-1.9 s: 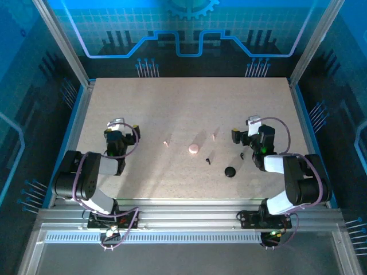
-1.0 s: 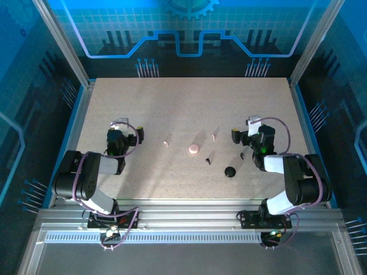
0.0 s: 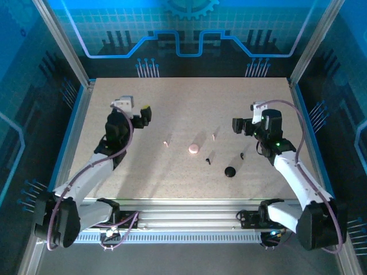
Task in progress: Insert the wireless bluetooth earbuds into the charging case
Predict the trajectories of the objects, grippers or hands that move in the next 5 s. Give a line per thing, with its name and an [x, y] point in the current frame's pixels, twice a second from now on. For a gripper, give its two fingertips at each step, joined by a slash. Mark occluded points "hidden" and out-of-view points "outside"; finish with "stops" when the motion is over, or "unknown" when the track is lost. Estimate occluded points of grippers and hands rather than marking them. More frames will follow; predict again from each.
robot's left gripper: [126, 106]/[146, 106] [144, 119]/[160, 119] [143, 130]/[159, 129] [143, 130]/[160, 130] [143, 131]/[159, 131] [145, 132]/[161, 131] [169, 128]/[180, 134] [185, 138]/[191, 148] [194, 140]/[199, 151] [194, 138]/[199, 147] [195, 136]/[198, 141]
robot's right gripper: [237, 119]/[257, 117] [224, 142]/[242, 140] [225, 167]/[240, 166] [225, 175]/[239, 173] [225, 173]/[236, 172] [227, 168]/[236, 168] [228, 154]/[236, 156] [217, 145]/[223, 148] [202, 138]/[207, 141] [196, 136]/[201, 139] [194, 135]/[199, 138]

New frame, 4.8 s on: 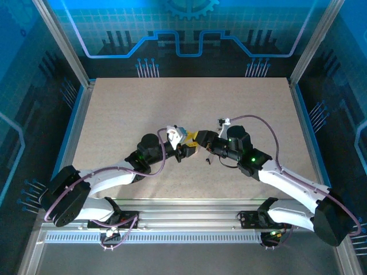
black charging case: hidden hidden [194, 139] [195, 143] [196, 147] [196, 148] stops
robot's left gripper: [194, 135]/[198, 142] [196, 138]/[198, 141] [192, 138]/[193, 141] [194, 144]/[194, 147] [194, 147]/[194, 150] [195, 149]/[194, 152] stops
robot's right gripper: [195, 135]/[200, 139] [194, 135]/[200, 139] [202, 135]/[211, 131] [204, 155]/[208, 141] [200, 152]/[199, 139] [198, 152]/[196, 142] [199, 151]/[198, 139] [197, 150]/[197, 144] [197, 151]/[196, 144] [197, 152]/[197, 144] [198, 151]/[198, 147]

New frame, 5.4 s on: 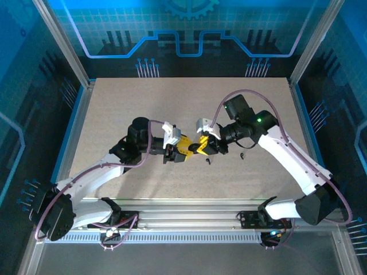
black charging case: [195, 148] [199, 146] [196, 143] [195, 144] [194, 143] [194, 143] [193, 145] [193, 145] [192, 145] [193, 144] [192, 141]
robot's left gripper: [193, 145]/[193, 153] [192, 138]/[193, 151] [192, 138]/[193, 150] [193, 140]/[193, 149] [193, 141]/[192, 150] [193, 143]/[192, 148] stops
robot's right gripper: [199, 150]/[199, 147] [203, 147]/[203, 144] [200, 145]/[200, 142] [199, 146]/[199, 143] [199, 145]/[198, 142] [198, 146]/[198, 143] [197, 146]/[197, 135] [194, 145]/[193, 133] [193, 145]/[193, 134] [194, 136]/[196, 125] [198, 132]/[202, 121]

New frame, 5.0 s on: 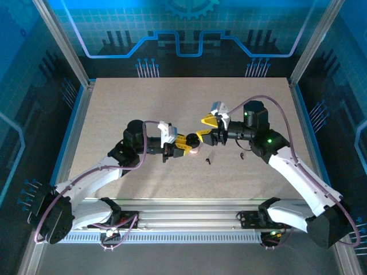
black charging case: [192, 141] [185, 137] [180, 150] [180, 150] [179, 150] [179, 151] [179, 151] [186, 148] [197, 142] [200, 141] [200, 141]
black earbud: [208, 161] [208, 161] [208, 161] [208, 161] [208, 161] [208, 161] [209, 161] hidden hidden hidden [202, 139]
robot's left gripper: [191, 144]/[191, 147] [184, 140]/[185, 143] [179, 152]/[180, 155] [178, 153]/[179, 156] [177, 153]/[179, 156] [177, 153]/[179, 156] [177, 153]/[179, 156] [182, 152]/[183, 154] [195, 144]/[197, 146] [199, 144]/[200, 146] [200, 143]/[201, 146]
robot's right gripper: [198, 132]/[202, 121] [211, 134]/[219, 130] [212, 154]/[219, 151] [206, 159]/[212, 156] [205, 160]/[211, 157] [207, 162]/[211, 159] [209, 161]/[211, 159] [209, 153]/[211, 152] [212, 143]/[214, 142] [208, 137]/[209, 136] [204, 138]/[205, 137]

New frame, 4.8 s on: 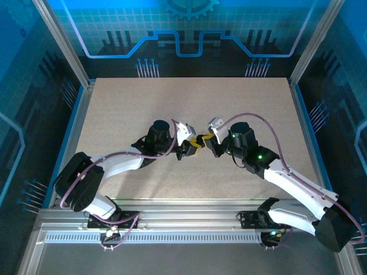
robot's right gripper: [205, 137]/[206, 136] [203, 138]/[204, 137] [203, 138]/[204, 136] [201, 139]/[203, 136] [198, 141]/[202, 136] [198, 138]/[203, 132] [207, 133]/[210, 130] [203, 138]/[205, 137] [202, 138]/[203, 138] [213, 136]/[215, 135] [236, 146]/[240, 146]

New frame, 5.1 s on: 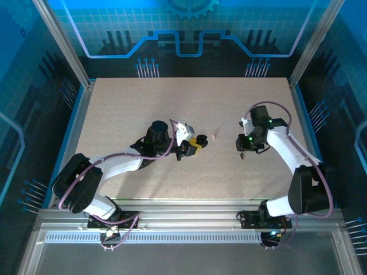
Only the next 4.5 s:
robot's right gripper: [239, 148]/[243, 148] [242, 151]/[247, 150] [240, 151]/[246, 151] [240, 154]/[245, 153] [240, 154]/[244, 153] [240, 155]/[245, 154] [240, 157]/[245, 156] [240, 157]/[243, 156] [239, 155]/[242, 154] [237, 146]/[239, 147]

